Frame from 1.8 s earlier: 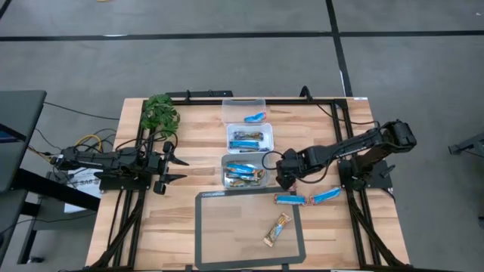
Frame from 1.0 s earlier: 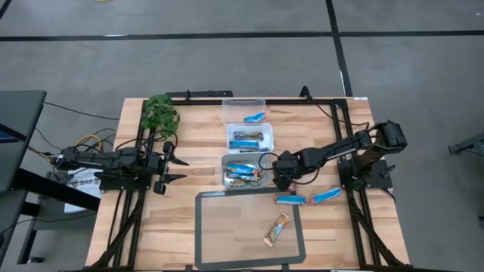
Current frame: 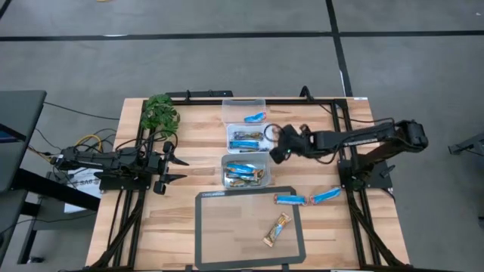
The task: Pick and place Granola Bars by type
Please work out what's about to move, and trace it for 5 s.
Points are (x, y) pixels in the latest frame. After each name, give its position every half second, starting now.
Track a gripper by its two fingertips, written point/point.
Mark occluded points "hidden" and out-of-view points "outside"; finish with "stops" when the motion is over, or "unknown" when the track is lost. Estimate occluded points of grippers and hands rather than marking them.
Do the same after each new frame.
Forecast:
blue granola bar: (284, 150) hidden hidden hidden hidden hidden hidden (245, 113) stops
robot's right gripper: (279, 140)/(281, 139) (261, 114)/(262, 112) (247, 101)/(247, 98) (248, 107)/(248, 105) (248, 110)/(249, 101) (252, 123)/(255, 114) (285, 164)/(290, 156) (301, 195)/(305, 186) (296, 204)/(296, 194) (293, 204)/(292, 194) (290, 205)/(289, 196)

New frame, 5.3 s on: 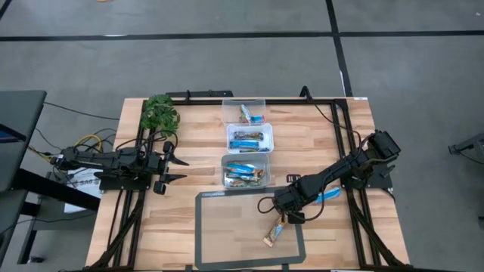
blue granola bar: hidden hidden hidden (284, 145) (263, 124) hidden hidden hidden hidden (249, 110) (249, 110)
robot's right gripper: (289, 203)/(289, 198) (284, 200)/(285, 197) (283, 185)/(285, 183) (283, 147)/(285, 145) (262, 113)/(263, 110) (245, 105)/(246, 102) (247, 108)/(247, 102) (246, 117)/(248, 107) (256, 160)/(257, 150) (271, 199)/(266, 188) (278, 215)/(272, 206)

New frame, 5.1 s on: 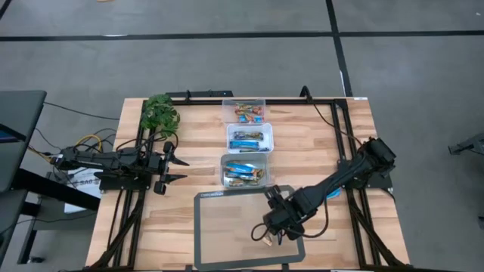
gold granola bar: (276, 229) (276, 229) (276, 229) (276, 229) (266, 227) (240, 199) (239, 171) (244, 166) (247, 162) stops
robot's right gripper: (278, 218)/(273, 208) (283, 227)/(277, 218) (282, 226)/(277, 217) (280, 227)/(275, 220) (268, 225)/(267, 224) (237, 186)/(238, 184) (247, 167)/(248, 164) (251, 170)/(253, 163) (265, 186)/(266, 174) (307, 197)/(308, 185) (323, 209)/(324, 199)

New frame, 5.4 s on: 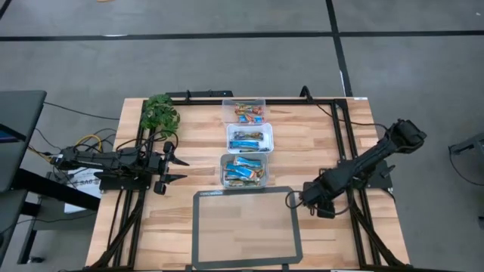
blue granola bar: hidden hidden hidden (287, 175) hidden hidden hidden (237, 119) stops
robot's right gripper: (324, 203)/(324, 193) (324, 204)/(322, 194) (317, 200)/(317, 197) (283, 173)/(284, 171) (261, 131)/(262, 129) (243, 110)/(243, 109) (243, 108)/(244, 105) (243, 114)/(246, 105) (238, 140)/(240, 130) (266, 175)/(266, 165) (285, 179)/(283, 170)

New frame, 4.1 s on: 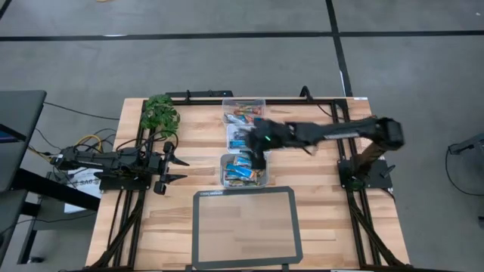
robot's right gripper: (241, 149)/(242, 139) (271, 177)/(271, 167) (286, 179)/(285, 170) (295, 182)/(292, 172) (301, 179)/(299, 169) (300, 175)/(298, 165) stops

